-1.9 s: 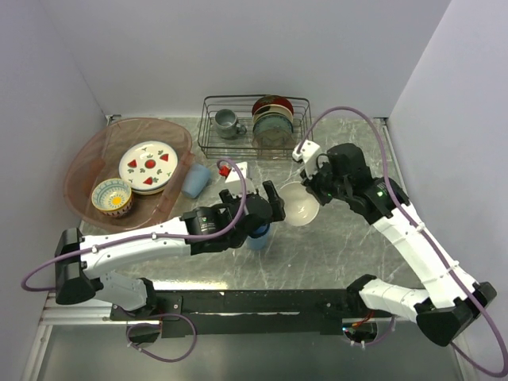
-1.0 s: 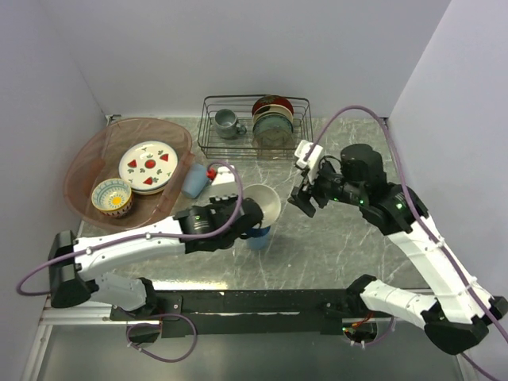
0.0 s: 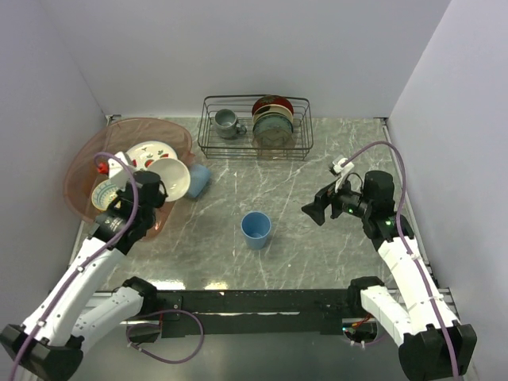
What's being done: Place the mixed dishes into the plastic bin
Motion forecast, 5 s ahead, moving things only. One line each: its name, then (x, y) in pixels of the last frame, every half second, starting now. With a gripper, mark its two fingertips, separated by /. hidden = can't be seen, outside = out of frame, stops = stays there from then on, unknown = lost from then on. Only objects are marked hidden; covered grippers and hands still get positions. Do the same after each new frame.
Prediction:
white bowl: (167, 179) (144, 177) (127, 181) (117, 187) (111, 191) (109, 192) (109, 192) (109, 192) (109, 192) hidden (109, 192)
robot's left gripper: (153, 188)/(154, 187) (129, 188)/(130, 187) (117, 196)/(118, 195) (110, 203)/(111, 202) (106, 209)/(107, 207) (104, 209)/(105, 207) (95, 206)/(106, 180) (93, 200)/(105, 173) (131, 191)/(147, 174) (162, 197)/(179, 191) (169, 208)/(185, 205)
robot's right gripper: (302, 207)/(320, 190) (303, 205)/(321, 188) (304, 205)/(322, 189) (304, 205)/(323, 188) (304, 205)/(323, 189) (304, 205)/(323, 189) (304, 205)/(323, 189) (305, 205)/(323, 189) (304, 207)/(322, 189) (294, 221)/(306, 201) (265, 220)/(275, 197)

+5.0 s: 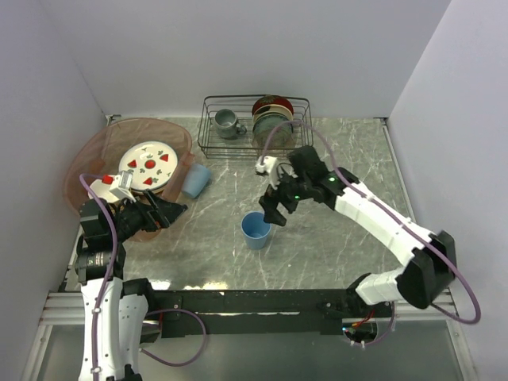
blue plastic cup: (256, 230) (262, 232) (263, 220) (251, 187) (248, 186) (247, 184) (243, 185) (230, 181) (198, 166) (160, 154) (149, 174)
robot's left gripper: (169, 208)/(185, 205) (168, 208)/(185, 205) (172, 208)/(187, 205) (189, 199)/(205, 194) (217, 194)/(243, 185) (221, 189)/(235, 184) (229, 188)/(229, 188) (219, 183)/(219, 183) (191, 172)/(191, 172) (135, 154)/(135, 154) (129, 181)/(130, 181)
robot's right gripper: (265, 220)/(275, 197) (268, 222)/(272, 215) (268, 207)/(268, 207) (258, 174)/(258, 174) (255, 173)/(255, 173) (254, 173)/(254, 173) (250, 177)/(250, 177) (243, 191)/(252, 171) (278, 200)/(288, 175) (292, 218)/(302, 197) (295, 216)/(305, 195)

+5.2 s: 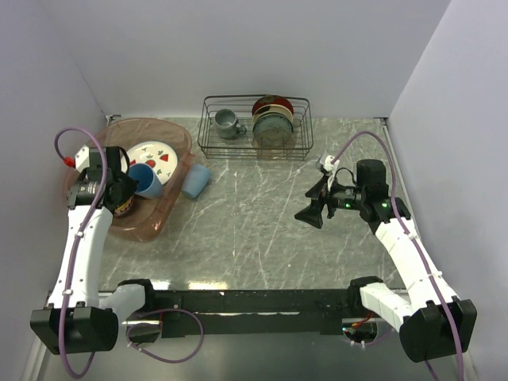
blue plastic cup: (145, 181) (141, 196) (136, 207) (131, 210) (127, 213) stops
blue plastic cup: (196, 181) (196, 181) (196, 181) (196, 181) (196, 181) hidden hidden hidden (198, 183) (201, 184) (205, 186)
robot's left gripper: (130, 189)/(131, 189) (128, 209)/(128, 207) (124, 214)/(130, 205) (117, 216)/(130, 197) (113, 197)/(132, 172) (178, 183)/(204, 176) (205, 185)/(233, 193) (198, 184)/(221, 198) (190, 176)/(212, 189) (187, 178)/(207, 189) (192, 186)/(210, 194)

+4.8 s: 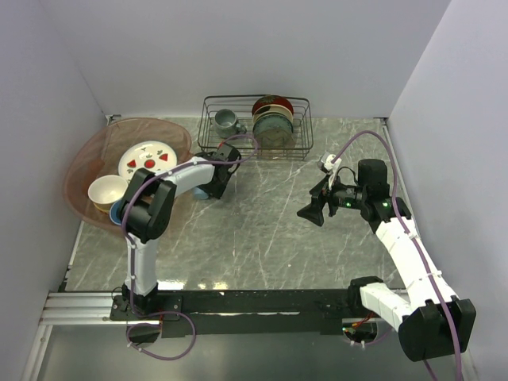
blue plastic cup: (203, 185) (218, 190) (249, 200) (267, 217) (283, 228) (285, 230) (283, 229) (283, 225) (283, 227) (283, 231) (298, 256)
robot's left gripper: (191, 185)/(209, 195) (200, 191)/(219, 196) (237, 205)/(253, 214) (263, 229)/(274, 242) (273, 236)/(283, 250) (275, 237)/(285, 254) (259, 204)/(280, 213) (274, 211)/(294, 213) (282, 215)/(287, 217) (279, 219)/(282, 220) (270, 226)/(270, 226)
robot's right gripper: (297, 212)/(309, 192) (297, 212)/(309, 192) (296, 214)/(307, 193) (297, 243)/(295, 215) (295, 248)/(291, 221) (292, 246)/(292, 246) (293, 242)/(293, 242) (289, 233)/(289, 233) (288, 236)/(288, 236) (286, 240)/(286, 236) (286, 248)/(285, 227)

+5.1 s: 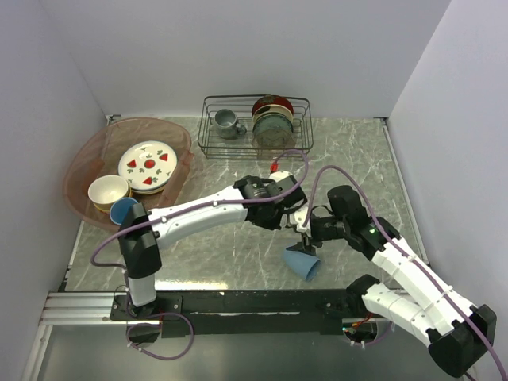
blue plastic cup: (302, 264) (301, 265) (301, 263) (300, 255) (301, 247) (289, 242) (282, 237) (270, 243) (259, 248) (261, 243) (265, 249)
robot's left gripper: (269, 225)/(269, 225) (256, 231)/(279, 239) (293, 268)/(320, 284) (280, 266)/(305, 273) (280, 261)/(285, 263) (286, 255)/(286, 255) (264, 254)/(283, 265) (252, 252)/(276, 269) (251, 261)/(272, 267) (245, 258)/(247, 258) (234, 254)/(242, 256)
robot's right gripper: (286, 248)/(285, 227) (299, 233)/(304, 207) (302, 220)/(313, 197) (302, 217)/(315, 195) (302, 217)/(315, 195) (302, 218)/(314, 195) (305, 232)/(311, 205) (306, 253)/(298, 225) (294, 260)/(290, 232) (293, 257)/(290, 230) (292, 254)/(289, 225)

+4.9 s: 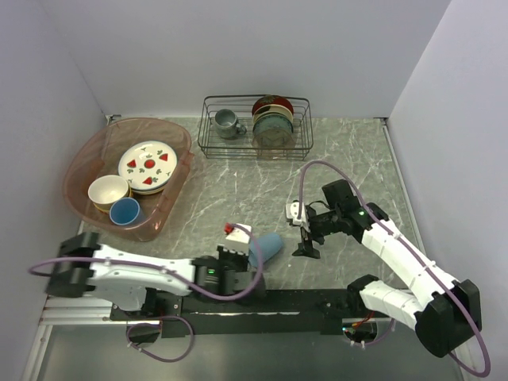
blue plastic cup: (265, 248) (264, 250) (261, 249) (258, 249) (258, 251) (258, 257) (251, 253) (214, 218) hidden hidden hidden
robot's left gripper: (240, 253)/(242, 254) (227, 253)/(241, 255) (221, 251)/(232, 251) (220, 252)/(239, 255) (231, 255)/(245, 263) (244, 261)/(255, 268) (256, 263)/(256, 263) (220, 229)/(220, 229) (172, 182)/(172, 182) (135, 177)/(135, 177) (131, 192)/(131, 192)
robot's right gripper: (292, 254)/(289, 226) (282, 259)/(276, 231) (267, 260)/(268, 233) (266, 259)/(267, 240) (267, 265)/(264, 246) (270, 270)/(263, 252) (272, 271)/(264, 250) (282, 236)/(284, 210) (284, 232)/(289, 205) stops

